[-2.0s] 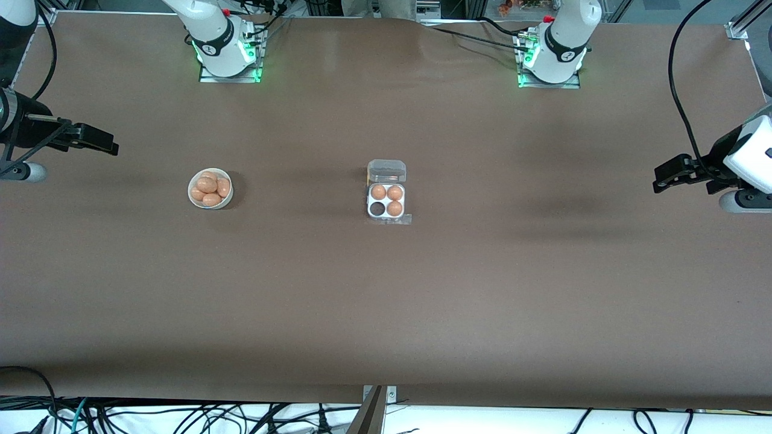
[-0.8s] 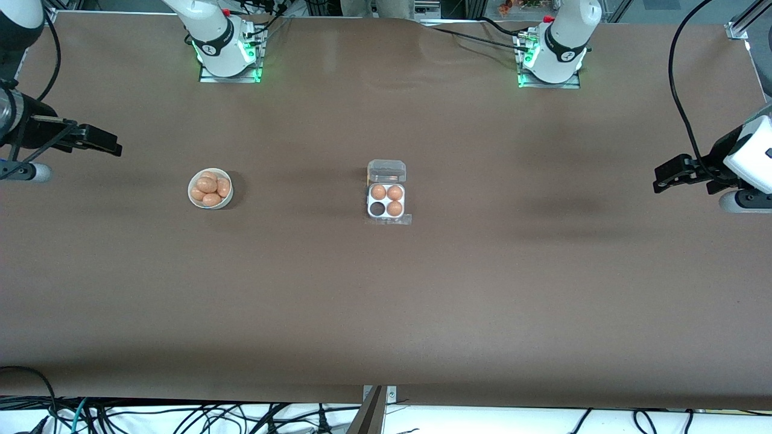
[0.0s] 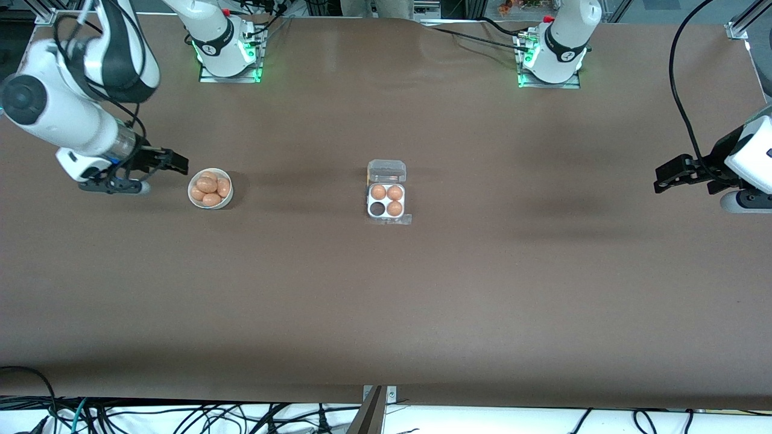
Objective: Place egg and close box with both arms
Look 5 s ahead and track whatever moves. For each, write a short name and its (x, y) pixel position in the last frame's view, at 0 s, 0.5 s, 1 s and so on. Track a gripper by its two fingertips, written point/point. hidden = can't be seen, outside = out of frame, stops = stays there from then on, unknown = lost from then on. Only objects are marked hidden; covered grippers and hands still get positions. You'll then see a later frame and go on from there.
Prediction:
brown egg: (206, 184) (206, 184) (206, 184) (206, 184) (206, 184) (204, 185) (187, 184) (136, 169) (106, 149) (216, 183) (268, 193)
robot's right gripper: (149, 169)/(184, 171) (171, 186)/(203, 187) (184, 184)/(214, 186) (189, 183)/(218, 184) (198, 185)/(215, 186) (199, 186)/(214, 186) (180, 183)/(198, 184) (125, 164)/(146, 165) (98, 146)/(122, 147) (215, 180)/(236, 182) (313, 200)/(332, 202)

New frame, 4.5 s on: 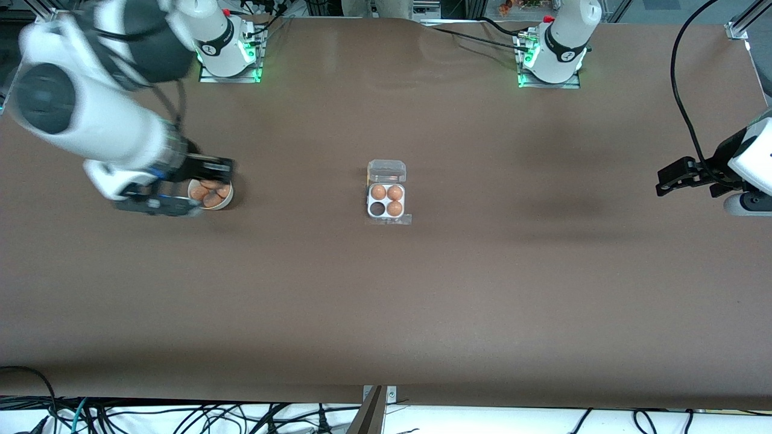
brown egg: (212, 182) (264, 192) (317, 202) (369, 211) (376, 209) stops
robot's left gripper: (660, 191)/(710, 191) (659, 191)/(709, 191) (657, 191)/(707, 192) (656, 191)/(707, 192) (652, 191)/(702, 192) (647, 193)/(696, 194) (551, 173)/(597, 179) (487, 152)/(517, 158) (437, 132)/(439, 132) (415, 128)/(415, 128) (397, 135)/(397, 135)
robot's right gripper: (204, 178)/(226, 180) (307, 199)/(326, 201) (351, 217)/(369, 218) (360, 211)/(376, 213) (366, 206)/(382, 208) (359, 204)/(388, 208) (354, 204)/(386, 209) (296, 199)/(333, 204) (197, 172)/(239, 175) (92, 134)/(134, 137) (54, 135)/(97, 137)

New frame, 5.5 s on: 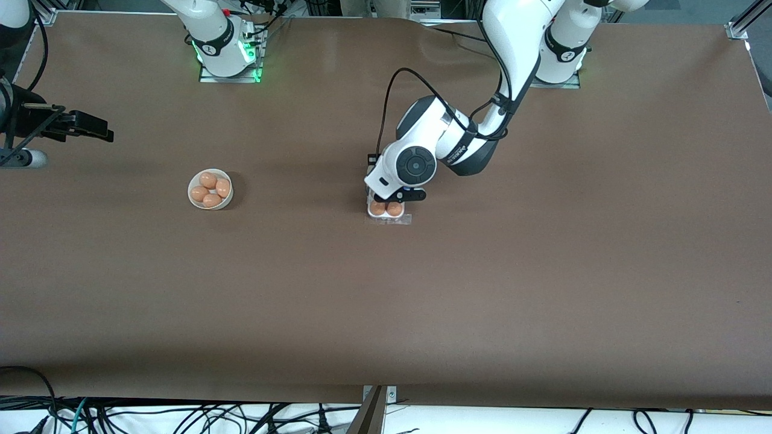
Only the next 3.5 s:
robot's left gripper: (388, 157)/(388, 157) (393, 180)/(395, 180) (426, 218)/(447, 213) (487, 250)/(526, 241) (558, 258)/(603, 253) (651, 225)/(702, 224) (651, 207)/(699, 206) (656, 200)/(704, 199)

